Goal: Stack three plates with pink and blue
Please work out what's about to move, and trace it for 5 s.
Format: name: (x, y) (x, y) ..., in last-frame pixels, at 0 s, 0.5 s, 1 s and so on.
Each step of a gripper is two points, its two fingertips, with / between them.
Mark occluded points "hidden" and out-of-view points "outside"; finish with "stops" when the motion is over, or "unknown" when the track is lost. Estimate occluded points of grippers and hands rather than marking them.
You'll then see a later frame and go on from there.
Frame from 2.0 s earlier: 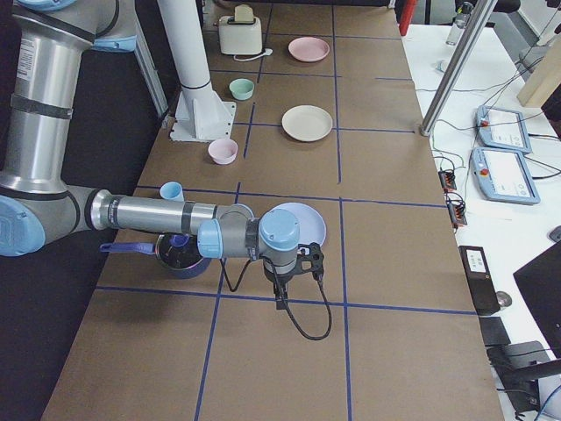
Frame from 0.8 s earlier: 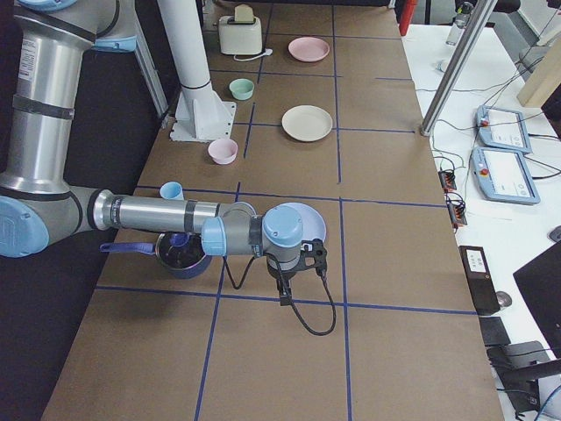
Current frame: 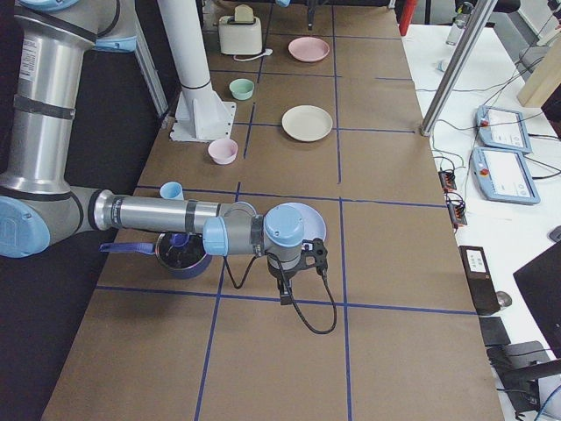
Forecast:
pink plate: (309, 49) (309, 49) (309, 49) (315, 52) (320, 62) (322, 87) (316, 102) (310, 118) (308, 122) stops
right gripper: (309, 30)/(309, 26) (307, 37)/(307, 34) (305, 42)/(305, 39) (310, 43)/(310, 39) (315, 52)/(315, 48) (318, 76)/(318, 73) (312, 88)/(312, 84) (306, 100)/(306, 96) (313, 84)/(313, 79) (321, 51)/(321, 47) (318, 15)/(318, 11)

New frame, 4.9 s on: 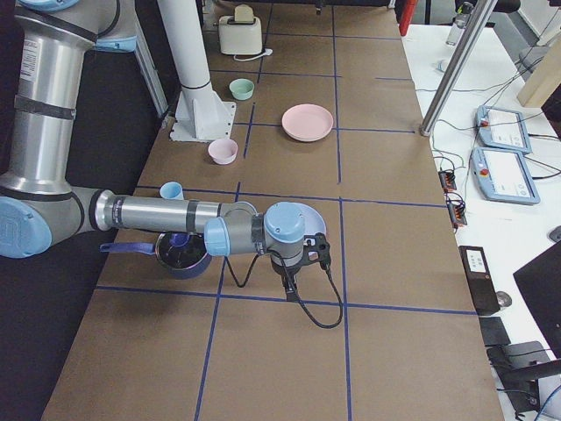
blue plate: (295, 230) (295, 230) (295, 230) (295, 230) (295, 230) (303, 206) (313, 175) (319, 147) (314, 125) (310, 118) (308, 121)
left gripper: (292, 301)/(292, 294) (291, 288)/(291, 280) (291, 275)/(291, 267) (289, 272)/(290, 265) (288, 269)/(289, 263) (296, 241)/(297, 235) (307, 207)/(308, 201) (313, 174)/(314, 169) (304, 146)/(305, 141) (298, 135)/(299, 131) (297, 139)/(298, 133)

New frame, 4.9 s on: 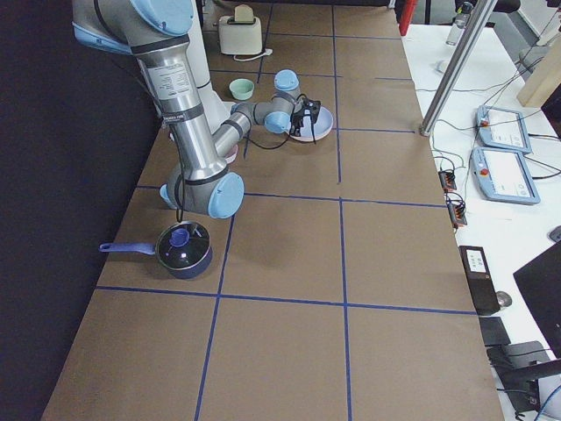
left gripper: (295, 137)/(296, 132) (303, 147)/(303, 142) (307, 201)/(307, 195) (310, 261)/(309, 255) (303, 290)/(303, 283) (291, 302)/(291, 295) stops

